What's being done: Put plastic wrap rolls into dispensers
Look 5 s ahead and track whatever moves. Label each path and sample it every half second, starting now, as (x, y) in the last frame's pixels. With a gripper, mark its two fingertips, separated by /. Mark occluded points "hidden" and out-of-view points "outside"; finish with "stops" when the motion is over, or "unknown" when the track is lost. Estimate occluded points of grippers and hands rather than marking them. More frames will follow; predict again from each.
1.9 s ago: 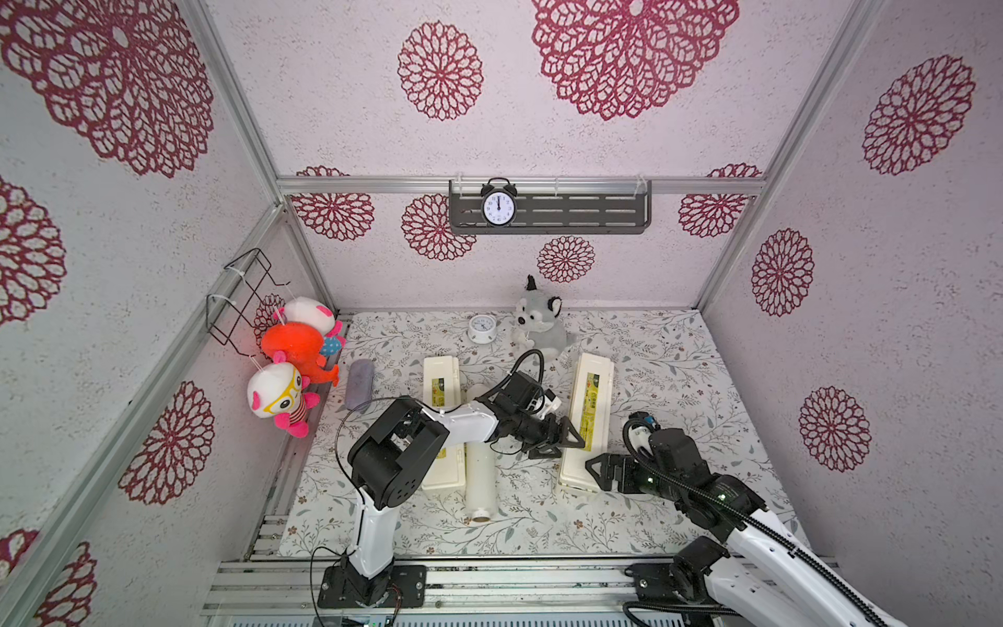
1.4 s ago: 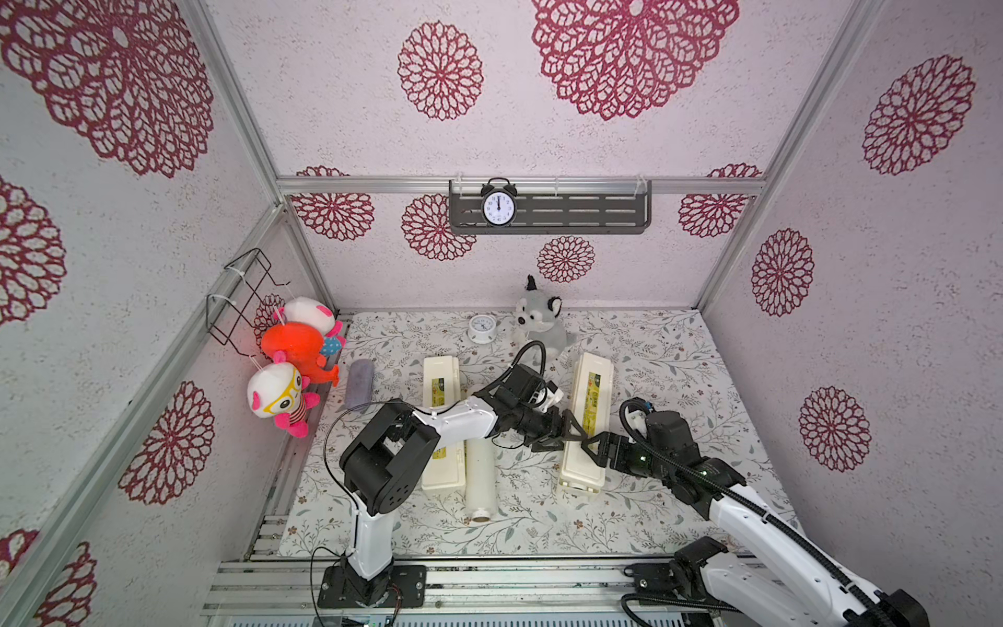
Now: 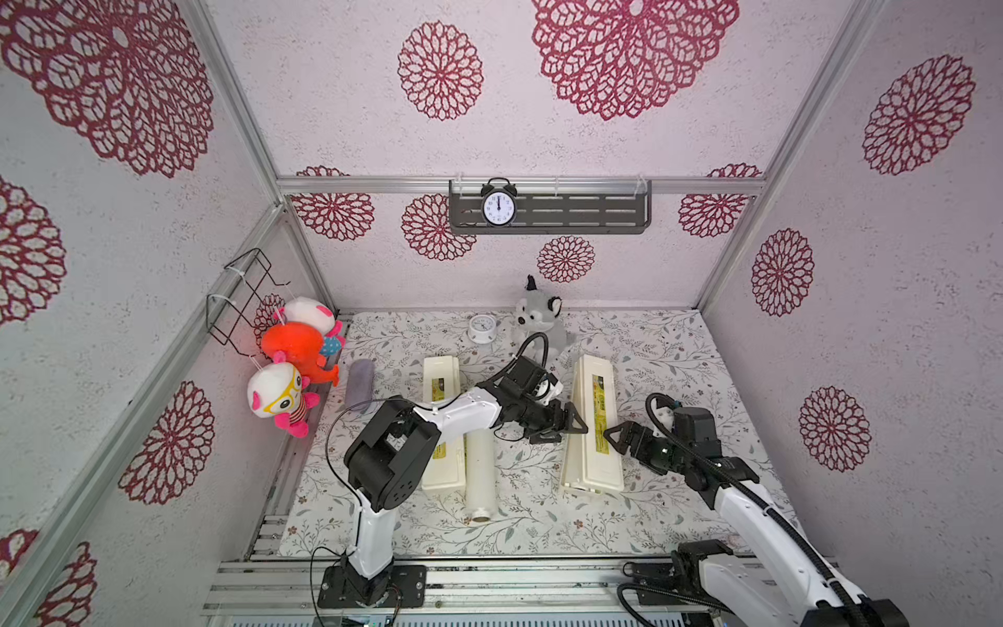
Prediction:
robot's left gripper: (561, 438)/(586, 430) (563, 437)/(588, 428) (562, 440)/(586, 432) (559, 442)/(583, 433) (557, 439)/(581, 431) (554, 442)/(578, 432) (548, 442)/(571, 432) (537, 428)/(558, 418) (537, 424)/(556, 414) (548, 421)/(567, 412) (560, 424)/(577, 417)
robot's right gripper: (604, 434)/(629, 449) (594, 436)/(618, 448) (601, 441)/(631, 453) (610, 438)/(641, 451) (597, 443)/(624, 455) (589, 444)/(612, 452) (588, 438)/(615, 445) (576, 428)/(607, 435) (559, 425)/(599, 433) (568, 421)/(607, 430) (580, 440)/(604, 450)

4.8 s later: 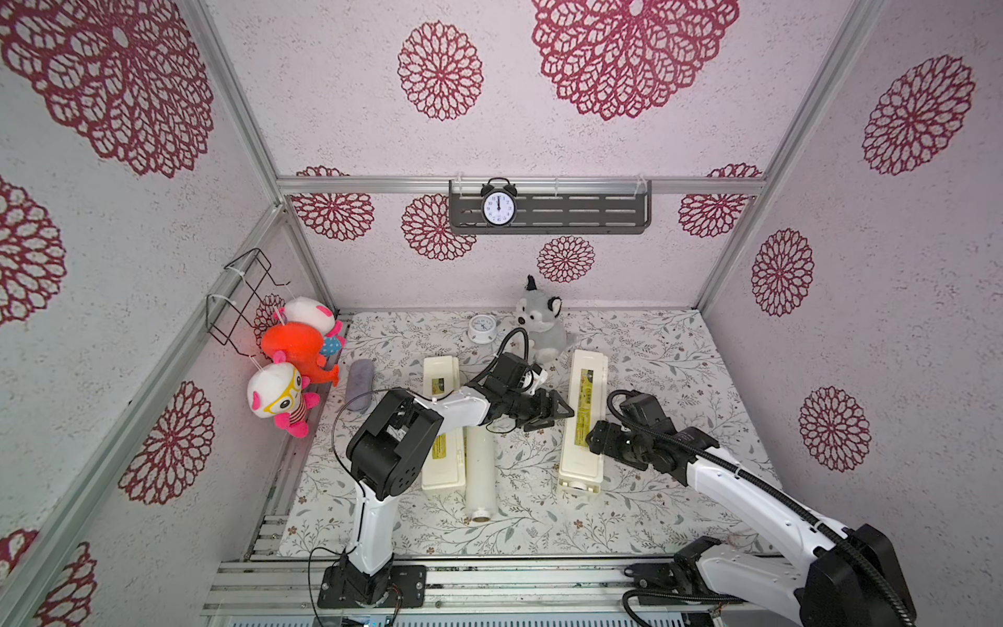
robot's left gripper: (555, 423)/(574, 414) (564, 429)/(579, 423) (566, 432)/(581, 426) (566, 437)/(582, 431) (566, 438)/(582, 432) (565, 438)/(581, 431) (564, 438)/(580, 431) (564, 438)/(579, 432) (562, 442)/(578, 435) (555, 462)/(570, 453) (560, 467)/(572, 458)
robot's right gripper: (586, 439)/(616, 451) (580, 444)/(600, 453) (581, 447)/(600, 457) (581, 452)/(601, 462) (582, 449)/(603, 458) (579, 448)/(601, 457) (578, 450)/(604, 462) (577, 456)/(596, 468) stops

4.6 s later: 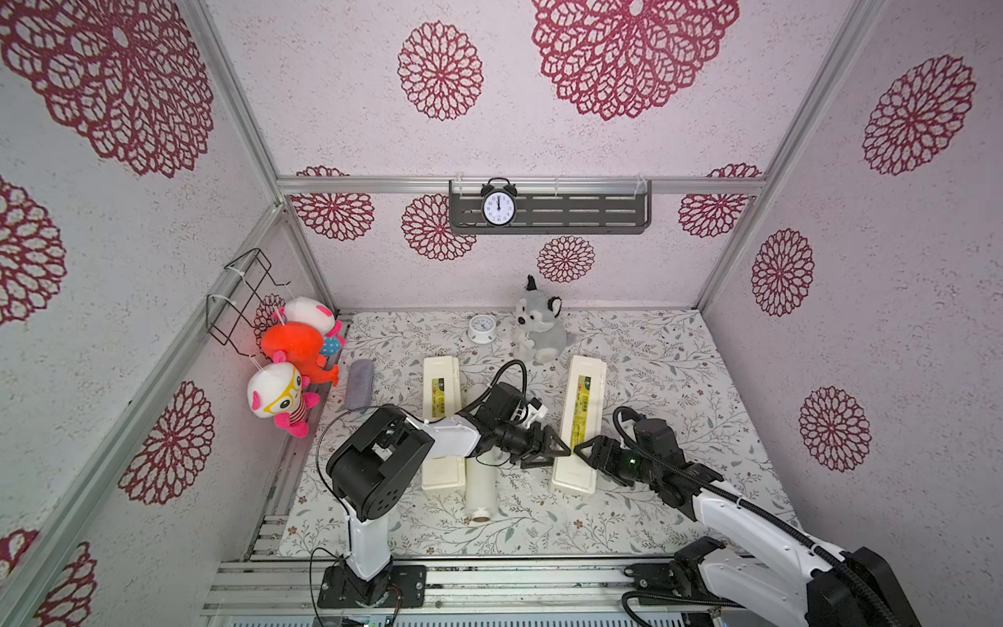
robot's left gripper: (554, 464)/(570, 455) (560, 467)/(572, 458) (558, 451)/(574, 442) (562, 404)/(577, 395) (567, 397)/(580, 387) (567, 397)/(579, 387) (569, 398)/(583, 388) (569, 393)/(583, 382) (568, 378)/(580, 368) (563, 390)/(576, 380) (546, 396)/(560, 386)
robot's right gripper: (575, 451)/(593, 463) (577, 450)/(595, 463) (591, 444)/(611, 458) (601, 406)/(618, 421) (591, 384)/(600, 395) (593, 381)/(600, 392) (590, 382)/(599, 398) (590, 367)/(600, 382) (589, 369)/(599, 381) (576, 376)/(602, 387) (567, 400)/(602, 404)

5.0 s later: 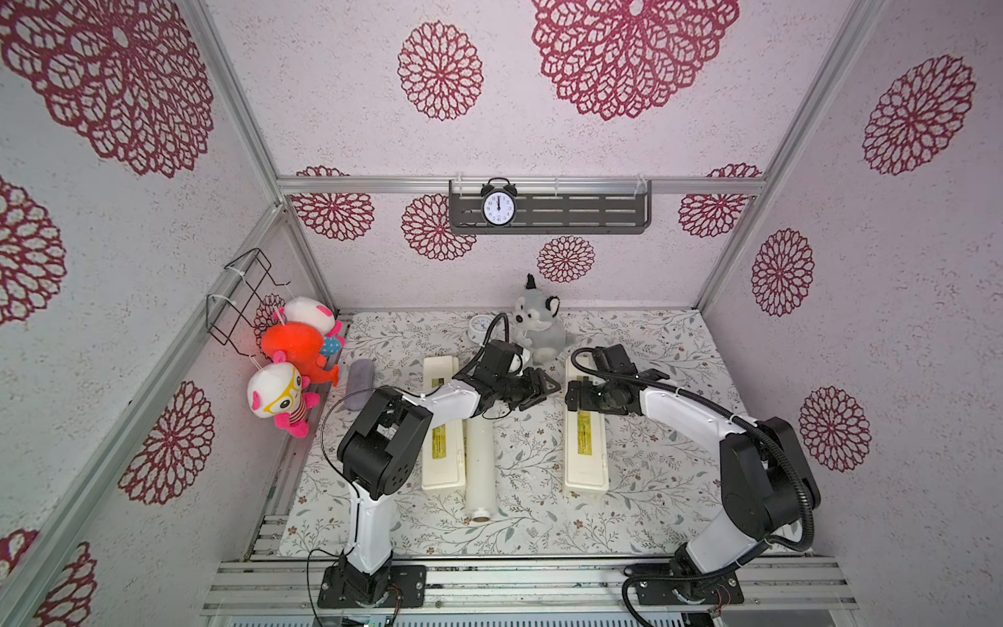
white plastic wrap roll: (480, 451) (480, 451) (480, 451) (480, 451) (480, 451) (480, 451) (480, 451) (480, 451) (480, 451) (488, 451) (508, 450)
robot's left gripper: (545, 396)/(559, 386) (541, 396)/(555, 387) (541, 407)/(554, 396) (549, 404)/(562, 392) (554, 403)/(568, 391) (554, 403)/(569, 391) (545, 400)/(563, 389) (470, 392)/(493, 380) (388, 420)/(405, 400) (406, 445)/(419, 426) (431, 450)/(445, 432)
robot's right gripper: (566, 401)/(602, 404) (564, 402)/(597, 405) (559, 406)/(591, 409) (559, 407)/(589, 412) (558, 408)/(592, 409) (580, 411)/(614, 412) (611, 406)/(645, 412) (551, 413)/(584, 411) (483, 413)/(510, 408) (442, 408)/(473, 401) (447, 421)/(480, 412)

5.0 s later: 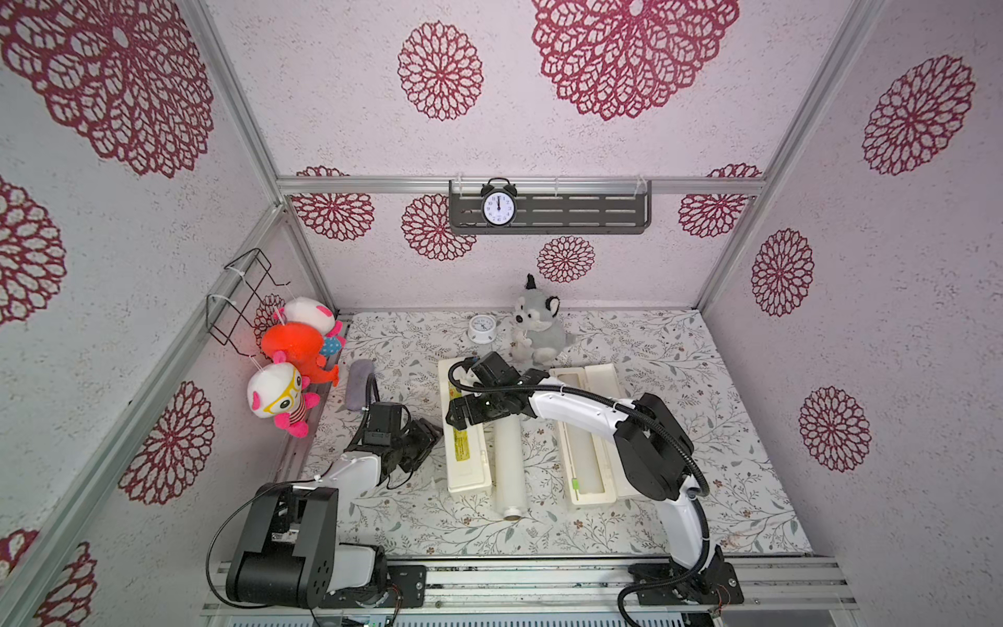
cream dispenser with yellow label: (462, 425) (467, 423) (467, 423) (469, 423) (469, 423) (474, 424) (489, 420) (508, 401) (509, 392) stops
white plastic wrap roll: (508, 450) (544, 448) stops
robot's left gripper: (431, 450)/(445, 432) (418, 451)/(431, 432) (419, 454)/(432, 435) (418, 451)/(431, 432) (416, 450)/(429, 431) (415, 447)/(428, 428) (416, 437)/(431, 416) (448, 380)/(462, 369) (464, 343)/(469, 339) (469, 336)/(470, 331) (467, 338)/(471, 330)
robot's right gripper: (447, 421)/(480, 412) (452, 426)/(485, 410) (458, 433)/(492, 416) (451, 438)/(485, 417) (451, 432)/(489, 419) (455, 432)/(489, 422) (480, 435)/(512, 425) (501, 408)/(525, 405) (506, 397)/(519, 396) stops

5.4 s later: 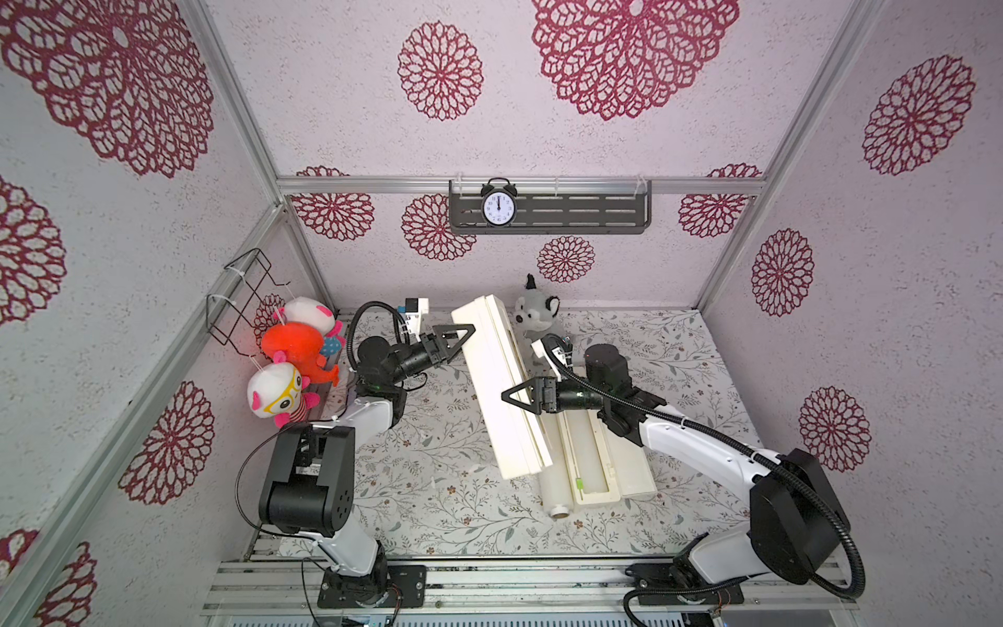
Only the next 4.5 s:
robot's left gripper: (472, 336)/(475, 329) (476, 337)/(473, 334) (466, 340)/(466, 332) (468, 340)/(468, 333) (475, 354)/(475, 344) (484, 358)/(484, 349) (478, 350)/(478, 340) (481, 351)/(479, 343) (477, 356)/(474, 350) (475, 357)/(472, 349)

